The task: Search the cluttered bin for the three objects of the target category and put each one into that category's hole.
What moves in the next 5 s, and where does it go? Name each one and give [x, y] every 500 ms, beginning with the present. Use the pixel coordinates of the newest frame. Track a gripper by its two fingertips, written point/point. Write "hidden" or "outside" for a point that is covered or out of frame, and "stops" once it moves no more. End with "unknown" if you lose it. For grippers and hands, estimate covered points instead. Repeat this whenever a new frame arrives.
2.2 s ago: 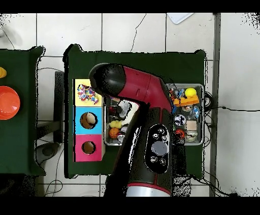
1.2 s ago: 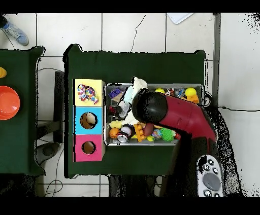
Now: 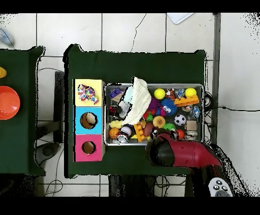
gripper: [161, 129]/[170, 130] [159, 133]/[167, 133] [162, 138]/[170, 138] [174, 137]/[182, 138] [178, 140]/[186, 140] [172, 133]/[179, 131] [175, 129]/[182, 130] [168, 129]/[175, 130] [160, 128]/[168, 129] [156, 127]/[162, 128] [149, 126]/[156, 127]

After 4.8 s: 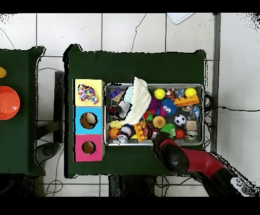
gripper: [151, 126]/[158, 127] [147, 125]/[154, 127] [129, 126]/[137, 126] [126, 120]/[134, 121] [135, 113]/[143, 114] [135, 110]/[142, 111] [127, 107]/[135, 108] [124, 111]/[132, 111] [128, 106]/[137, 107] [129, 95]/[138, 96] [127, 87]/[136, 89]

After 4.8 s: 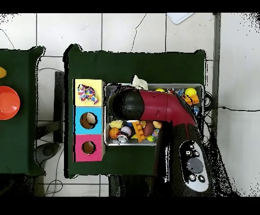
cream cloth: [136, 99] [136, 99] [136, 99] [136, 99] [136, 99] [136, 99] [136, 99] [137, 99] [139, 99] [145, 99] [148, 99]
gripper: [128, 89]/[137, 91] [123, 83]/[131, 84] [118, 80]/[127, 82] [118, 81]/[126, 83] [119, 83]/[125, 84] [122, 83]/[122, 83] [121, 84]/[121, 84] [120, 90]/[120, 90] [123, 93]/[123, 93] [131, 95]/[131, 95] [138, 102]/[138, 102]

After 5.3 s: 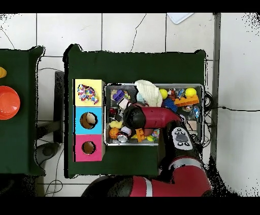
cream cloth: [149, 99] [149, 99] [150, 100] [150, 103] [151, 103] [152, 103] [150, 105] stops
gripper: [139, 103]/[139, 103] [141, 103]/[141, 103] [152, 111]/[152, 111] [156, 110]/[156, 110] [158, 110]/[158, 110] [169, 114]/[169, 114] [178, 130]/[178, 130] [165, 124]/[165, 124] [149, 106]/[149, 106] [143, 99]/[143, 99] [138, 94]/[138, 94]

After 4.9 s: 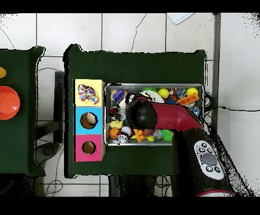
gripper: [140, 95]/[140, 95] [134, 93]/[134, 93] [127, 95]/[127, 95] [125, 92]/[125, 92] [129, 92]/[129, 92] [130, 92]/[130, 92] [129, 91]/[133, 92] [128, 91]/[135, 93] [129, 91]/[135, 93] [128, 92]/[134, 95] [124, 94]/[130, 96]

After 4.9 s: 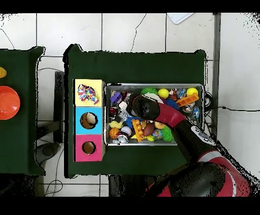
pale wooden cube: [123, 106] [123, 106] [120, 108] [119, 113] [119, 115] [118, 116] [120, 116] [111, 115] [96, 115] [88, 115] [86, 114]
purple toy brick: [116, 97] [116, 97] [114, 100] [112, 104] [112, 104] [112, 104] [112, 104] hidden hidden hidden hidden
gripper: [124, 94]/[130, 96] [124, 94]/[129, 96] [125, 96]/[125, 96] [123, 101]/[123, 101] [125, 104]/[125, 104] [125, 101]/[125, 101] [124, 100]/[124, 100] [113, 98]/[113, 98] [95, 98]/[95, 98] [87, 98]/[87, 98] [85, 96]/[85, 96]

